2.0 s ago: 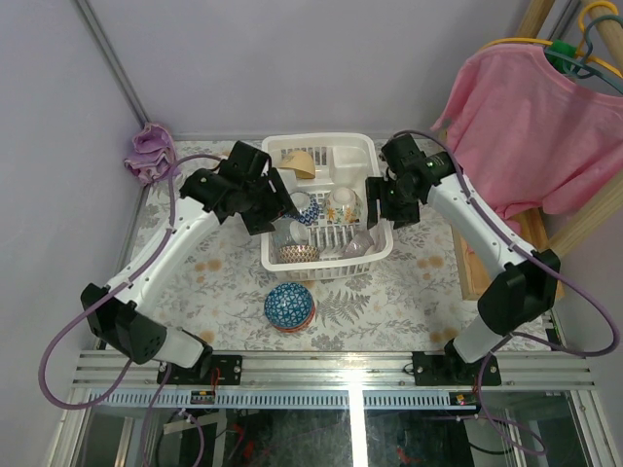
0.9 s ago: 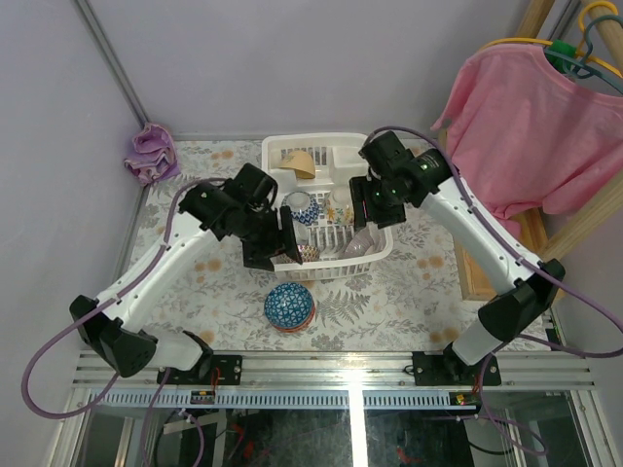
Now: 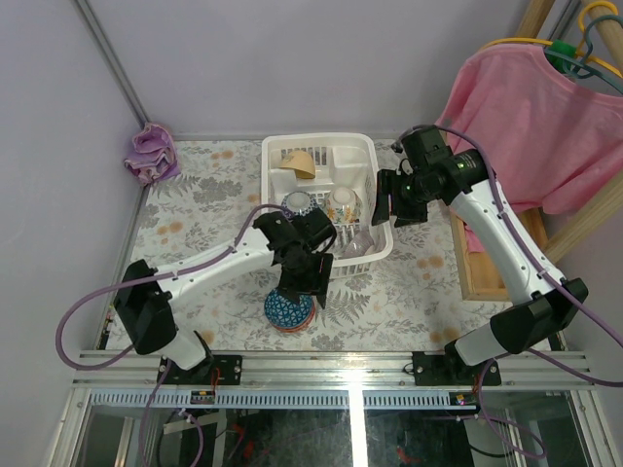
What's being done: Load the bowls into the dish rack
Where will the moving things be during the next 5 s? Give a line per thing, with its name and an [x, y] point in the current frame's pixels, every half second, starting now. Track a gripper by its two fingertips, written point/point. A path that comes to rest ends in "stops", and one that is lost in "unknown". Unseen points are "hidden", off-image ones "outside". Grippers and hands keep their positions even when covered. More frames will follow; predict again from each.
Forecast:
blue bowl with red-patterned outside: [289, 306] [288, 306] [287, 306] [287, 305] [289, 303] [289, 304] [289, 304] [289, 306] [294, 303] [302, 291] [320, 249]
robot's left gripper: [301, 304]/[324, 307] [303, 312]/[319, 316] [308, 316]/[311, 317] [309, 309]/[312, 309] [308, 308]/[311, 309] [307, 314]/[312, 316] [307, 313]/[313, 315] [309, 314]/[311, 314] [309, 298]/[311, 298] [314, 280]/[316, 281] [326, 232]/[328, 231]
robot's right gripper: [373, 222]/[395, 224] [373, 225]/[394, 226] [374, 228]/[395, 230] [374, 231]/[395, 232] [373, 234]/[393, 235] [373, 235]/[393, 237] [371, 238]/[392, 239] [370, 237]/[391, 239] [370, 237]/[390, 239] [370, 237]/[390, 239] [368, 228]/[389, 230]

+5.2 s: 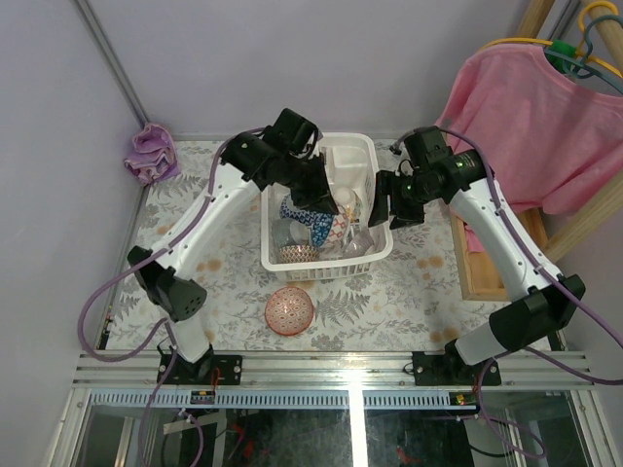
blue bowl with red-patterned outside: [329, 228] [339, 217] [336, 214] [338, 225] [340, 228] [339, 230] [336, 229] [332, 228] [324, 221] [317, 214] [317, 214]
robot's left gripper: [336, 211]/[337, 211] [342, 208]/[344, 208] [338, 200]/[339, 199] [338, 210]/[339, 209] [338, 216]/[339, 215] [332, 216]/[333, 215] [326, 219]/[327, 218] [321, 219]/[322, 219] [310, 226]/[312, 226] [304, 232]/[305, 231] [302, 229]/[305, 228]

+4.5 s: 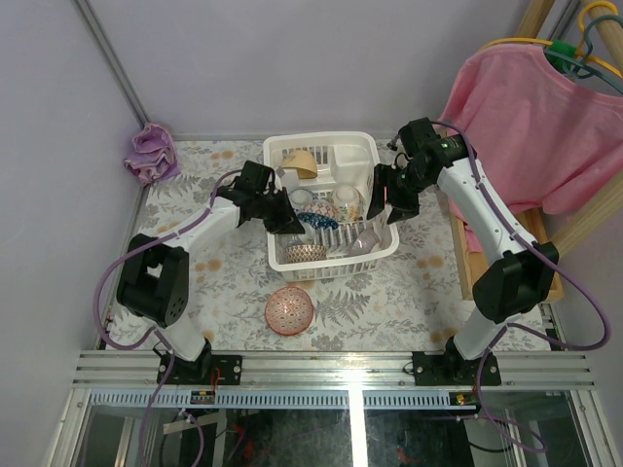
blue bowl with red-patterned outside: [317, 214] [317, 214] [317, 214] [317, 215] [319, 222] [319, 224] [318, 221] [316, 220] [321, 231] [322, 235] [324, 235]
robot's left gripper: [304, 232]/[305, 231] [302, 228]/[305, 227] [310, 189]/[320, 184] [304, 205]/[314, 201] [317, 212]/[326, 209] [321, 245]/[330, 243] [330, 188]/[341, 182] [310, 204]/[320, 200] [316, 214]/[324, 212] [324, 216]/[332, 214] [323, 217]/[331, 215]

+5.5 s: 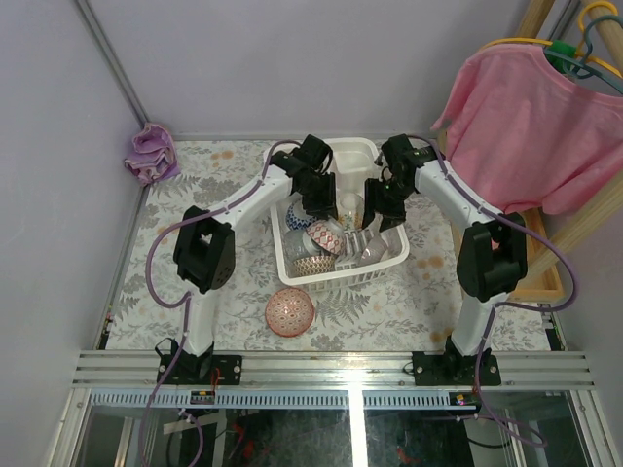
blue bowl with red-patterned outside: [326, 236] [329, 237] [329, 237] [329, 238] [327, 239] [325, 239] [321, 237] [308, 221] stops
white plastic dish rack: [334, 214] [335, 215] [335, 215] [335, 215] [334, 215] [332, 215] [327, 210] [315, 195] stops
robot's left gripper: [328, 219]/[337, 218] [329, 220]/[338, 219] [329, 220]/[338, 219] [329, 221]/[339, 220] [335, 235]/[345, 235] [328, 259]/[338, 260] [327, 239]/[340, 239] [305, 203]/[320, 199] [307, 197]/[326, 193] [315, 200]/[329, 197] [318, 207]/[331, 205]
robot's right gripper: [365, 227]/[381, 230] [374, 207]/[396, 209] [388, 218]/[414, 218] [391, 223]/[397, 223] [389, 224]/[395, 224] [386, 224]/[392, 225] [379, 223]/[385, 224] [364, 211]/[369, 213] stops

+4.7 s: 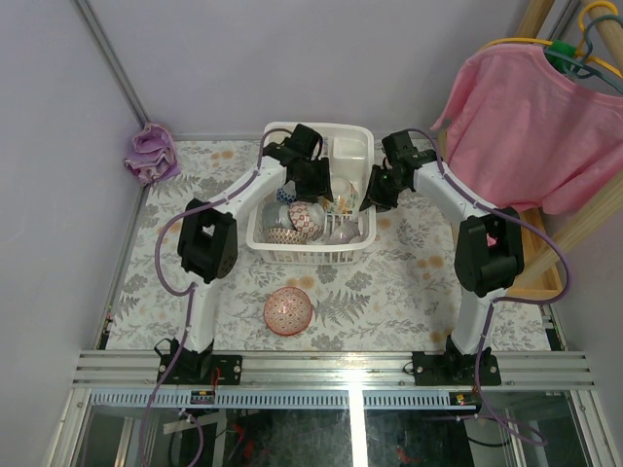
robot's left gripper: [316, 202]/[331, 200] [316, 207]/[330, 205] [312, 208]/[327, 206] [309, 194]/[326, 192] [303, 191]/[322, 188] [296, 220]/[315, 216] [283, 250]/[303, 244] [302, 289]/[324, 287] [303, 305]/[323, 307] [311, 309]/[323, 311] [307, 306]/[319, 308]
robot's right gripper: [361, 210]/[367, 212] [361, 210]/[366, 212] [361, 210]/[366, 212] [359, 212]/[371, 217] [356, 208]/[380, 217] [372, 189]/[400, 200] [381, 202]/[410, 212] [381, 206]/[411, 215] [386, 213]/[416, 222] [386, 217]/[416, 225] [385, 219]/[415, 227]

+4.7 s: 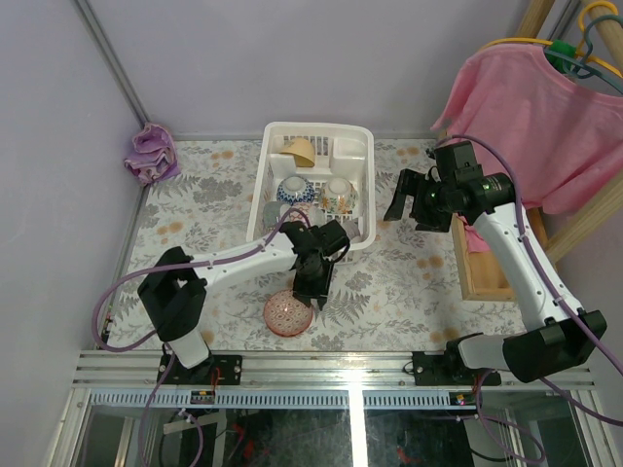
red speckled bowl: [288, 313] [288, 313] [288, 313] [288, 313] [288, 313] [287, 313] [287, 312] [299, 289] [312, 240] [319, 183] [323, 170]
robot's left gripper: [311, 307]/[322, 309] [296, 308]/[309, 310] [284, 307]/[303, 308] [293, 312]/[313, 315] [294, 323]/[313, 329] [296, 328]/[310, 333] [305, 325]/[308, 326] [310, 308]/[313, 309] [320, 198]/[323, 198] [323, 146]/[324, 145] [319, 155]/[320, 154]

